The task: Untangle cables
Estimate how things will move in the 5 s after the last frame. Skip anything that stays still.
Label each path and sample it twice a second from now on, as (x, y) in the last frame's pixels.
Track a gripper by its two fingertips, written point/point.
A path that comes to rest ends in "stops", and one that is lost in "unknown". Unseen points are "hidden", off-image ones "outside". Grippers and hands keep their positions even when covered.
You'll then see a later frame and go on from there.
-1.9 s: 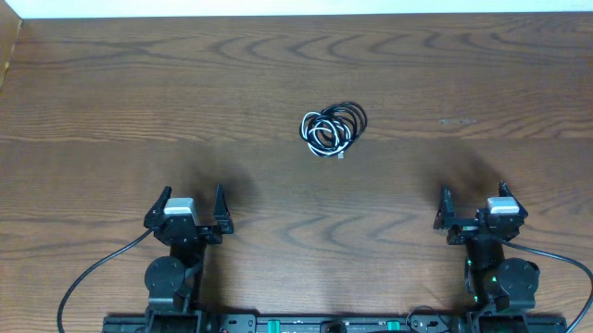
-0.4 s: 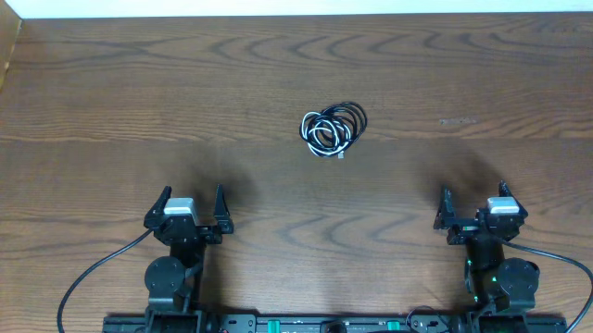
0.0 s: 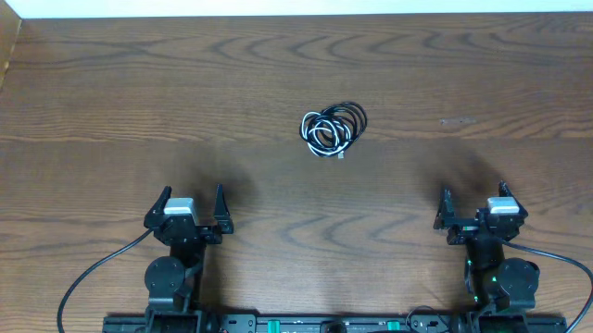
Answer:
robot's left gripper: (171, 188)/(220, 187) (203, 187)/(242, 192) (223, 181)/(257, 217) (206, 185)/(251, 176) (221, 177)/(261, 158) (224, 179)/(263, 159) (221, 165)/(261, 148) (220, 160)/(260, 143) (220, 160)/(260, 144) (215, 161)/(256, 144) (214, 161)/(255, 145)
robot's right gripper: (444, 187)/(497, 185) (444, 187)/(497, 185) (444, 187)/(497, 185) (444, 187)/(497, 185) (402, 212)/(448, 179) (407, 241)/(457, 187) (404, 144)/(431, 110) (338, 142)/(375, 135) (331, 123)/(364, 116) (330, 125)/(347, 121) (334, 128)/(344, 125)

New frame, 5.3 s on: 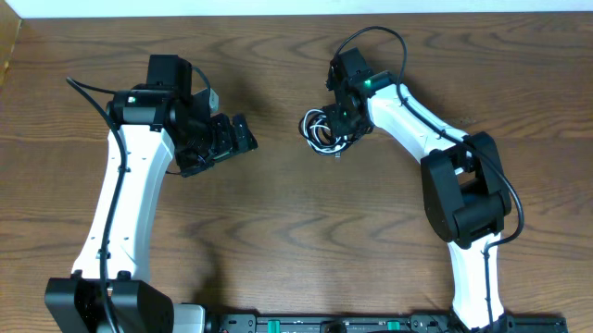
thick black cable: (338, 127) (340, 128) (310, 123) (295, 111) (321, 117) (354, 193) stops
thin black cable: (329, 130) (330, 133) (308, 135) (294, 142) (309, 159) (320, 194) stops
white cable: (324, 132) (322, 133) (306, 133) (291, 145) (296, 167) (316, 190) stops
robot's left gripper: (214, 161)/(255, 145) (219, 161)/(258, 141) (237, 149)/(270, 124) (238, 139)/(271, 115) (231, 135)/(266, 112) (244, 143)/(281, 123) (231, 151)/(272, 132) stops
robot's right gripper: (340, 126)/(340, 126) (324, 112)/(324, 112) (289, 98)/(289, 98) (302, 71)/(302, 71) (364, 33)/(364, 33) (392, 19)/(391, 19) (373, 38)/(363, 39) (362, 10)/(362, 22) (364, 90)/(400, 101) (342, 151)/(371, 135) (340, 172)/(349, 166)

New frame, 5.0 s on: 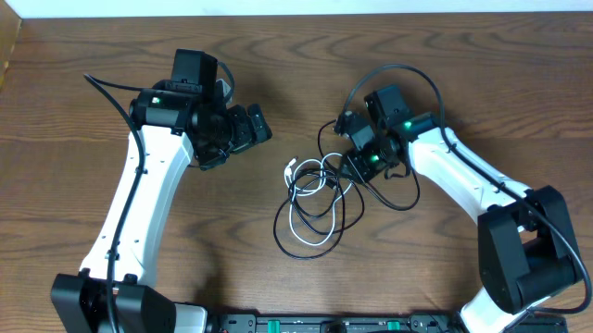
thick black cable: (354, 193) (354, 193) (350, 191) (335, 159) (326, 91) (343, 59) (377, 65) (388, 68) (346, 71) (343, 89) (338, 113)
thin black cable: (320, 194) (320, 194) (319, 194) (317, 177) (313, 150) (317, 150) (322, 156) (324, 158) stops
white cable: (316, 190) (316, 190) (314, 189) (309, 181) (311, 156) (321, 145) (322, 155) (324, 157) (323, 163) stops
robot's left gripper: (229, 152)/(270, 133) (229, 152)/(270, 133) (229, 152)/(270, 134) (235, 157)/(275, 140) (243, 154)/(284, 140) (245, 148)/(285, 132) (246, 147)/(285, 128) (248, 147)/(287, 129) (274, 130)/(308, 117) (253, 92)/(286, 83) (262, 101)/(268, 53)
robot's right gripper: (340, 172)/(349, 166) (344, 184)/(360, 177) (349, 181)/(349, 181) (322, 124)/(322, 124) (350, 8)/(350, 8) outside outside outside outside (368, 2)/(368, 2) (362, 30)/(362, 30)

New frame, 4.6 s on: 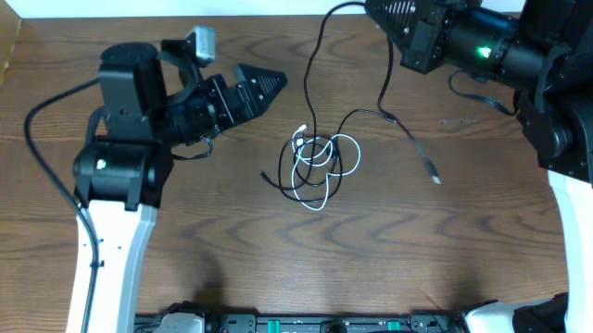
thick black cable: (346, 93) (336, 119) (315, 133) (310, 138) (300, 129) (301, 127) (301, 126) (300, 125) (300, 126) stops
robot's left gripper: (253, 92)/(283, 76) (265, 104)/(265, 50) (269, 102)/(260, 50) (270, 97)/(263, 59) (271, 96)/(264, 61) (271, 91)/(266, 65) (270, 87)/(267, 68) (267, 84)/(264, 68) (267, 84)/(265, 68) (272, 89)/(269, 67) (272, 87)/(269, 70)
robot's right gripper: (366, 9)/(366, 9) (352, 37)/(352, 37) (311, 65)/(311, 65) (286, 80)/(286, 80) (281, 62)/(281, 62) (292, 49)/(292, 49) (292, 47)/(292, 47) (292, 49)/(292, 49) (292, 52)/(292, 52) (291, 55)/(291, 55) (290, 59)/(290, 59)

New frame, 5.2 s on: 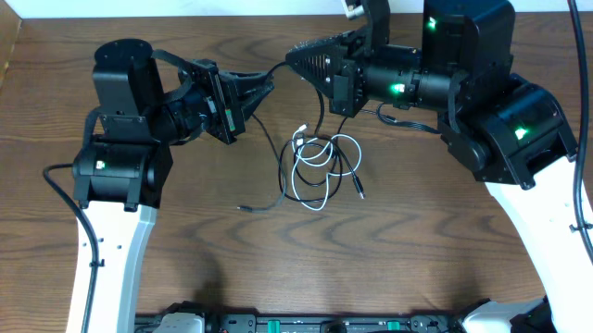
thick black cable: (297, 130) (278, 123) (263, 100) (251, 76) (249, 76) (245, 73) (246, 71) (233, 81) (225, 92) (226, 76) (223, 73)
thin black cable: (325, 160) (325, 160) (322, 157) (319, 153) (317, 152) (316, 150) (309, 152) (306, 154) (305, 153) (306, 152) (321, 150)
white cable: (322, 164) (322, 164) (316, 160) (310, 156) (310, 155) (309, 155) (299, 156) (291, 159) (287, 159) (286, 156) (304, 159)
robot's left gripper: (271, 80)/(270, 76) (258, 71)/(258, 69) (235, 24)/(236, 22) outside outside outside outside outside (172, 6)/(170, 4) outside outside
robot's right gripper: (289, 60)/(289, 60) (310, 66)/(329, 60) (357, 84)/(404, 82) (358, 104)/(404, 101) (349, 113)/(397, 110) (310, 136)/(346, 136) (284, 179)/(308, 177) (312, 185)/(336, 187) (288, 182)/(309, 182) (277, 168)/(301, 167) (299, 146)/(333, 151)

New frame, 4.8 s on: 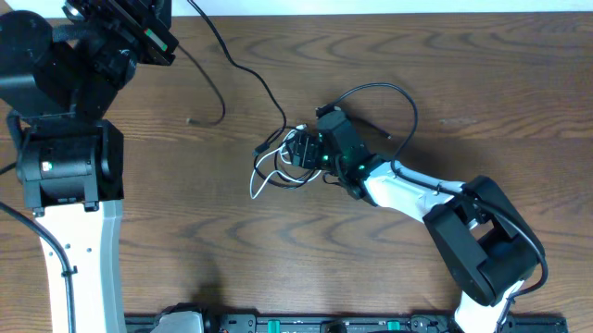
thick black cable: (224, 72) (221, 74) (196, 43) (258, 44) (188, 63) (130, 86) (123, 93) (121, 108) (119, 112) (119, 113) (125, 92)
thin black cable: (307, 153) (343, 146) stops
white cable: (288, 162) (329, 154) stops
robot's left gripper: outside outside outside outside outside (17, 102)/(37, 66) (47, 117)/(68, 84) (43, 164)/(74, 135) (47, 176)/(79, 147) (61, 173)/(88, 147) (77, 109)/(77, 107)
robot's right gripper: (288, 144)/(312, 147) (352, 120)/(387, 131) (366, 139)/(402, 145) (359, 152)/(396, 158) (345, 180)/(382, 179) (338, 188)/(376, 183) (338, 188)/(377, 184) (339, 191)/(378, 187) stops

